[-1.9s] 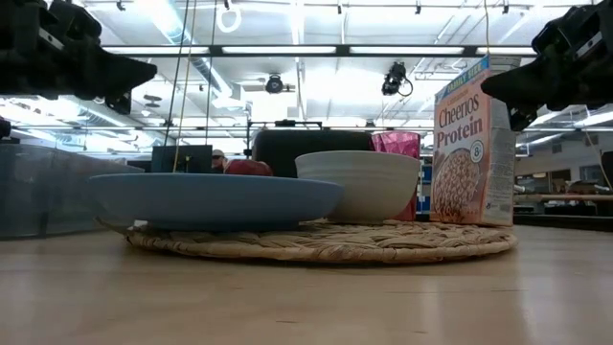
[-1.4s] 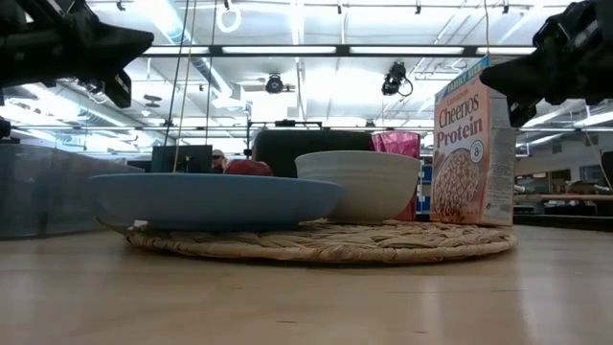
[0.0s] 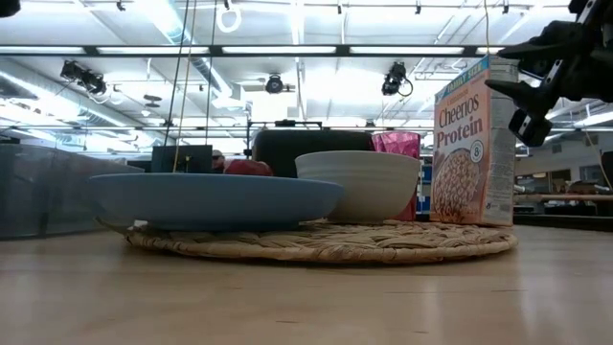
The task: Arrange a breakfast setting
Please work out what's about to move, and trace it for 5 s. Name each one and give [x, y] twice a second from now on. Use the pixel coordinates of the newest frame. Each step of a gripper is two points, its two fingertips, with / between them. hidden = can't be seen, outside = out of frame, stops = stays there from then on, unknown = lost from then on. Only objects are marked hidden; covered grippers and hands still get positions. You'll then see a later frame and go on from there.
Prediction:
robot's right gripper: [494, 57]/[483, 84] [490, 58]/[482, 87] [490, 58]/[482, 86] [490, 58]/[482, 86] [490, 57]/[482, 86] [490, 57]/[482, 85] [490, 57]/[482, 85] [484, 44]/[475, 71] outside outside outside

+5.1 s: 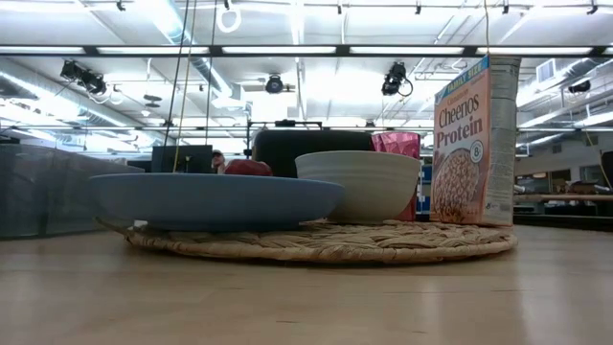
metal spoon: hidden hidden hidden hidden hidden hidden [472, 172] [449, 210] [454, 222] stops
robot's right gripper: outside outside outside outside outside [476, 103]/[477, 104] [446, 193]/[447, 193] [426, 216]/[428, 217] [420, 217]/[430, 222] [428, 204]/[440, 211] [435, 90]/[435, 101]

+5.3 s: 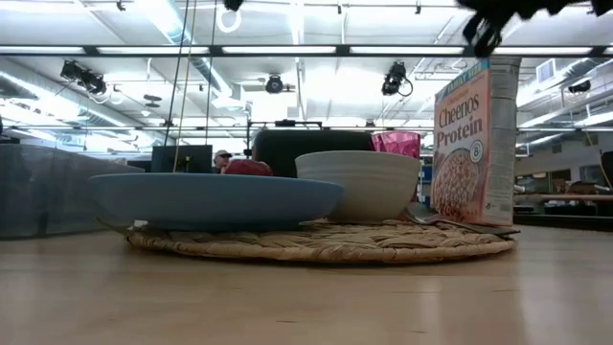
robot's left gripper: outside [239, 10]/[239, 6] [228, 20]/[228, 17] [185, 51]/[184, 49] [155, 65]/[152, 62] [156, 83]/[154, 81] stops
robot's right gripper: [455, 5]/[454, 7] outside outside/[498, 3] [516, 16]/[513, 19] [500, 70]/[497, 72] stops

